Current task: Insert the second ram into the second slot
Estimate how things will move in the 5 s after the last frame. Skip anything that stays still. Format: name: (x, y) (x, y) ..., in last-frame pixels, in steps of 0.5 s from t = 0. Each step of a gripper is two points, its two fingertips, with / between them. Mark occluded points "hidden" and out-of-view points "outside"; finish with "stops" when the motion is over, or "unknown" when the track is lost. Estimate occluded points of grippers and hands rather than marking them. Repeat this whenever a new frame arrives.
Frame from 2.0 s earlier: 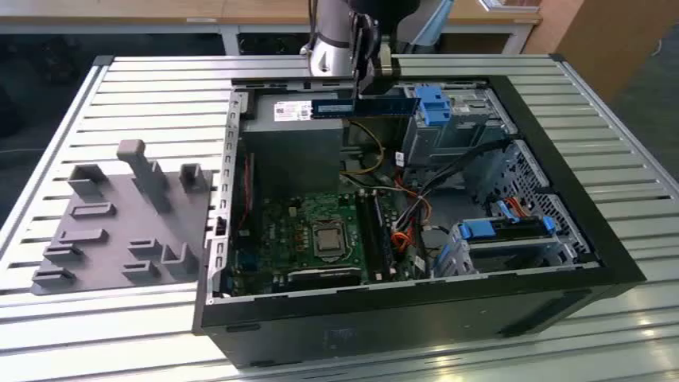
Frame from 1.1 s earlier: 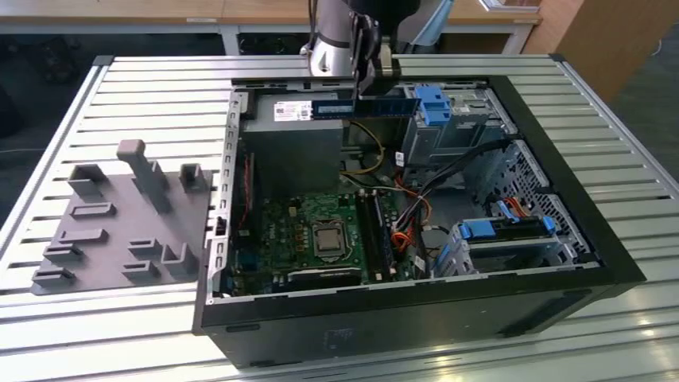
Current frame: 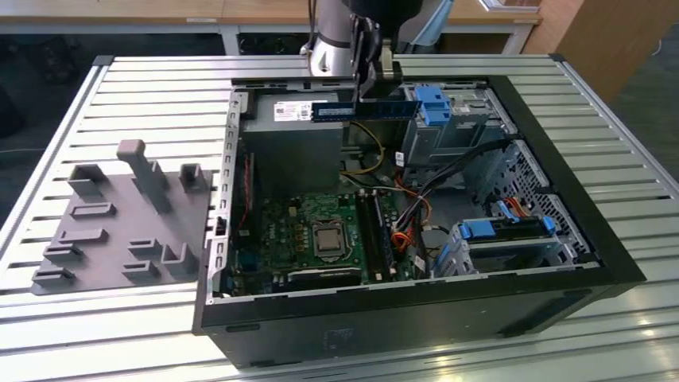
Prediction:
blue RAM stick: (366, 110) (366, 112) (366, 114) (367, 116) (368, 117) (368, 117) (368, 118) (368, 120) (369, 121) stops
gripper: (363, 111)/(363, 113) (363, 112)/(364, 115) (363, 114)/(364, 116) (364, 116)/(364, 118) (364, 116)/(365, 119) (364, 118)/(365, 120) (365, 119)/(365, 121) (365, 120)/(365, 122) (365, 121)/(366, 123) stops

